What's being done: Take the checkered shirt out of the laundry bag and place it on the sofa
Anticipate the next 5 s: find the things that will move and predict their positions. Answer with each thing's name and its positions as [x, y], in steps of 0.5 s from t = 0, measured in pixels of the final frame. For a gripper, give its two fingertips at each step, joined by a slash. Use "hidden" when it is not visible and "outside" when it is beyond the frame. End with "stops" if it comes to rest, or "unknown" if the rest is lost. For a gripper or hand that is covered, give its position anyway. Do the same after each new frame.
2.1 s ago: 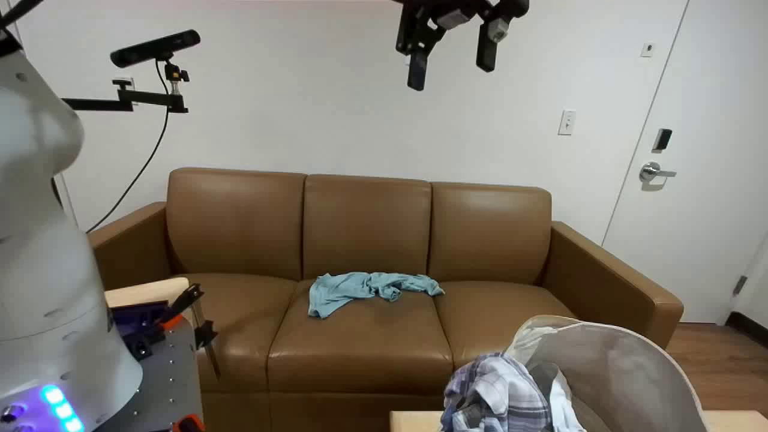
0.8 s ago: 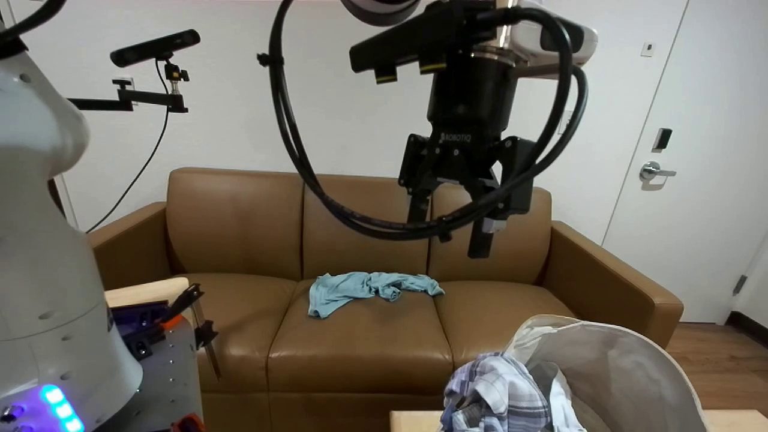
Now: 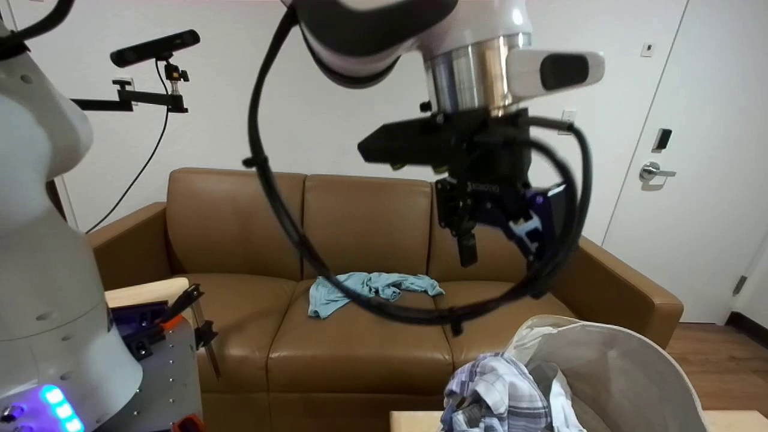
checkered shirt: [496, 402] [496, 402] [496, 402] [496, 402] hidden hidden hidden hidden hidden hidden [511, 411]
gripper: [536, 294]/[472, 267] [495, 424]/[443, 366] [456, 423]/[416, 363] [467, 410]/[423, 351] outside/[474, 411] outside outside outside outside outside outside

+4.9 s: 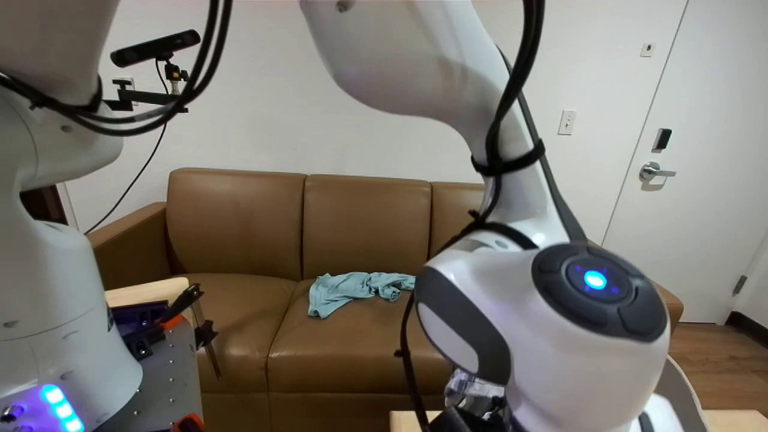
checkered shirt: [504, 414] [531, 401] [555, 374] [525, 256] [460, 192] [425, 195] [359, 199] [344, 211] [329, 223] [321, 236] [325, 261]
gripper: outside [596, 355]/[585, 348] [587, 323]/[576, 318] [530, 183]/[522, 183] [460, 125]/[454, 127] [443, 135]/[438, 136] [381, 164]/[377, 164] [380, 170]/[376, 170] [357, 198]/[354, 197] [343, 202]/[340, 200] [337, 223]/[334, 222]

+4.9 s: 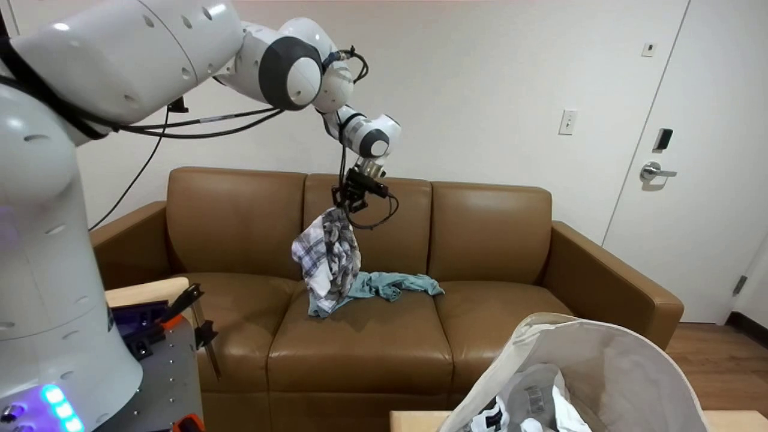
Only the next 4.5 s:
checkered shirt: [326, 258] [316, 278] [326, 282] [328, 287] [330, 292] stops
gripper: [340, 220]/[337, 218] [331, 243]/[328, 242] [344, 250]/[340, 250] [343, 265]/[339, 267] [355, 256]/[340, 258] [390, 214]/[366, 216] [428, 188]/[400, 190] [437, 175]/[407, 177] [420, 173]/[390, 175] [394, 193]/[363, 192]

